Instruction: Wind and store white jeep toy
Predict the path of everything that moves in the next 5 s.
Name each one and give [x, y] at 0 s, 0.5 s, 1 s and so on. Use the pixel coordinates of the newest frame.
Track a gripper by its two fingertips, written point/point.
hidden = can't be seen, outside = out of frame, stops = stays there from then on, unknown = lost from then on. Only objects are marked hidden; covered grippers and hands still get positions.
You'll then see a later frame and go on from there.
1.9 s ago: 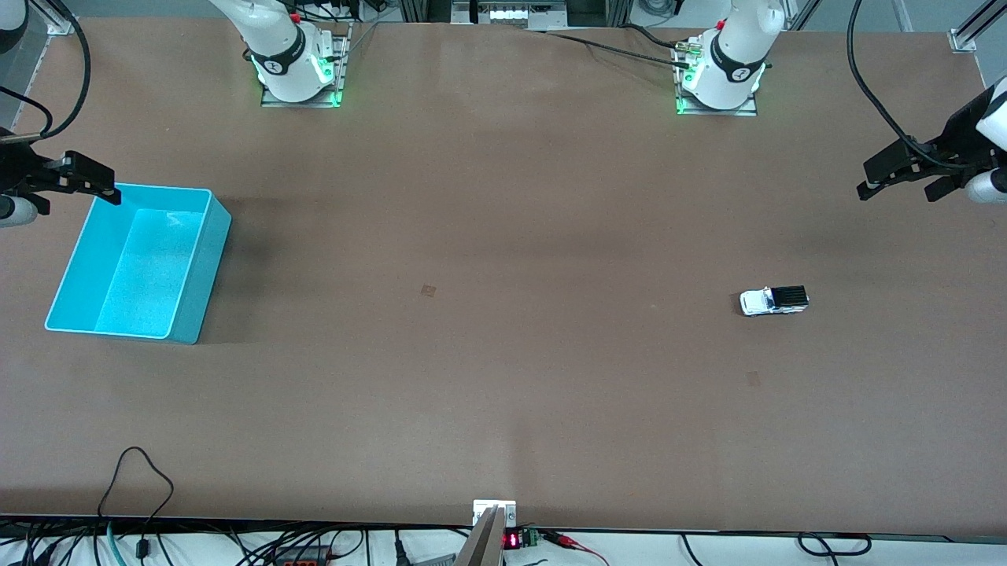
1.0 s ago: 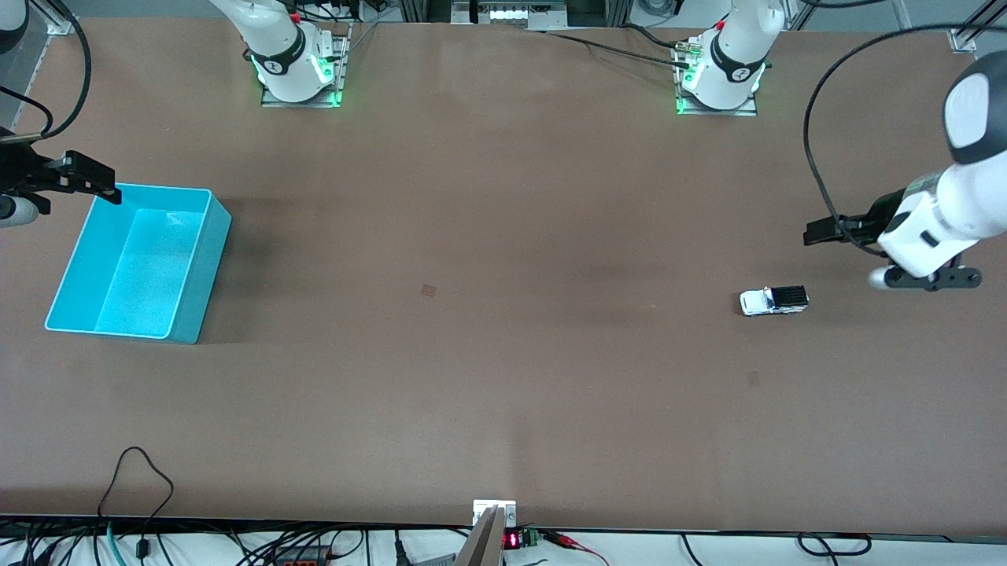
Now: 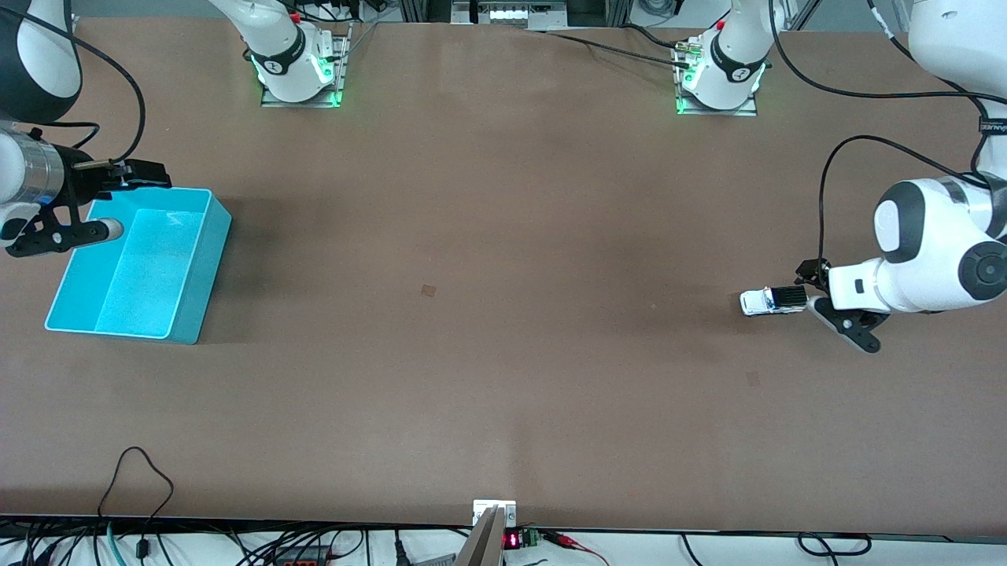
robot's left gripper: [798, 281]/[834, 310] [803, 282]/[822, 323] [781, 277]/[794, 317] stops

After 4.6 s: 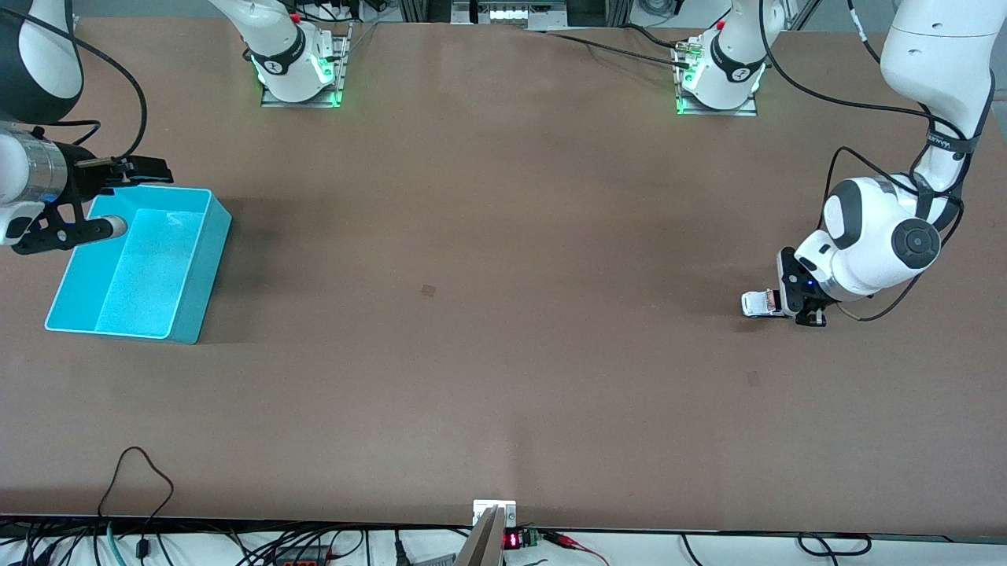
white toy jeep with black roof: [776, 302] [778, 302] [782, 302] [799, 301] [813, 299] [826, 298] [835, 297] [843, 296] [851, 296] [820, 298] [765, 301]
robot's left gripper: [785, 293]/[788, 314] [785, 293]/[788, 314] [791, 292]/[794, 313] [811, 290]/[816, 310] [822, 289]/[826, 309] [837, 288]/[841, 309] [845, 288]/[850, 308] [854, 287]/[859, 308] [860, 287]/[866, 307] [844, 271]/[848, 311] [844, 262]/[844, 305]

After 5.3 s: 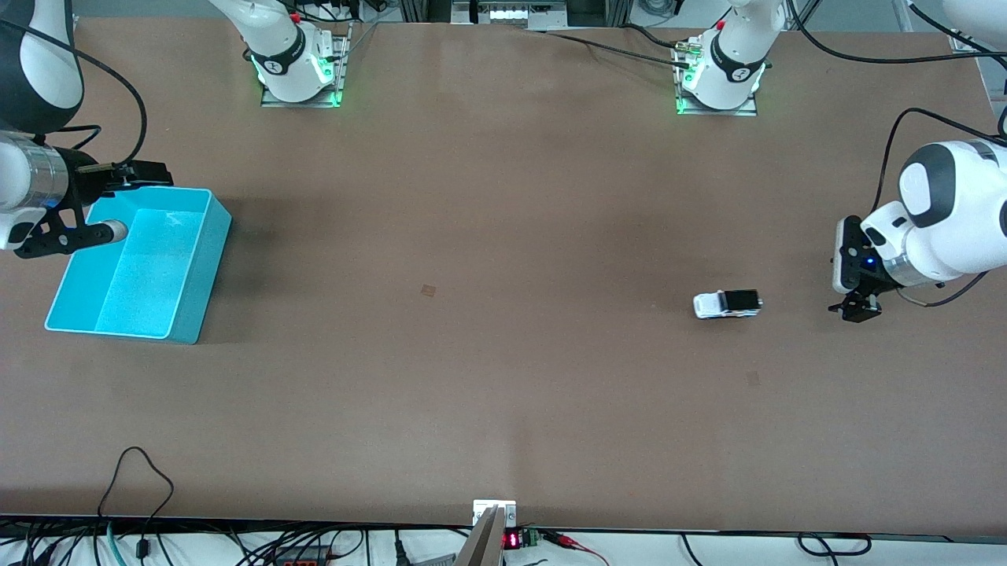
white toy jeep with black roof: [727, 303] [643, 308] [554, 315] [468, 319] [403, 322] [374, 324] stops
robot's left gripper: [834, 264]/[832, 308] [790, 267]/[785, 311] [753, 268]/[755, 314] [759, 278]/[789, 321] [770, 287]/[819, 316] [796, 280]/[852, 289] [840, 246]/[900, 248] [856, 239]/[917, 238] [873, 228]/[936, 226] [863, 228]/[926, 227] [857, 227]/[920, 227]
robot's right gripper: [114, 190]/[167, 179] [114, 190]/[167, 179] [114, 190]/[167, 179] [114, 190]/[167, 179] [132, 200]/[184, 187] [179, 234]/[225, 210] [213, 264]/[243, 224] [277, 285]/[297, 243] [346, 305]/[355, 264] [355, 318]/[359, 277] [364, 333]/[367, 293]

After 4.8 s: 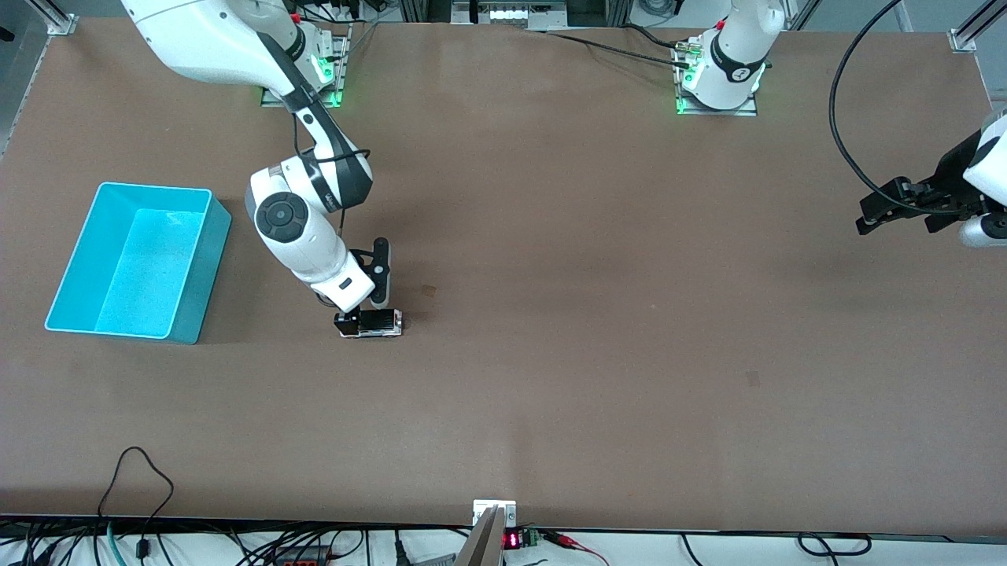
white toy jeep with black roof: [371, 324] [371, 324] [371, 324] [356, 326] [296, 325] [190, 303] [136, 272] [147, 261] [162, 257] stops
robot's right gripper: [359, 326]/[362, 285] [368, 337]/[371, 297] [380, 335]/[381, 304] [375, 335]/[379, 313] [289, 341]/[306, 321] [161, 312]/[188, 298] [116, 274]/[143, 268] [136, 272]/[161, 270] [152, 263]/[176, 263] [155, 264]/[179, 263] [144, 264]/[186, 263]

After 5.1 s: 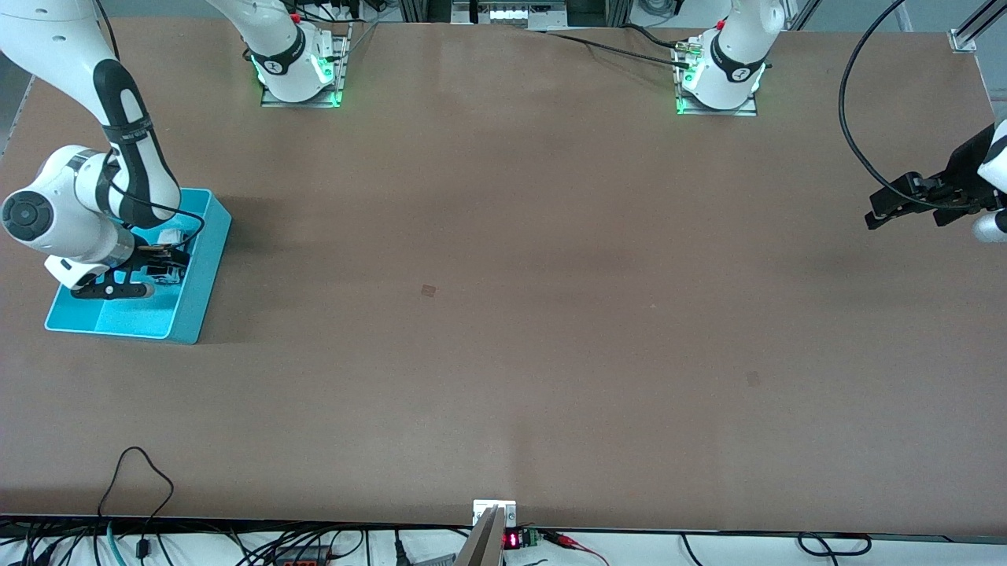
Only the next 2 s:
robot's right gripper: [140, 266]/[183, 265] [79, 272]/[131, 271] [5, 257]/[71, 253] [13, 219]/[78, 213] [64, 224]/[127, 219]

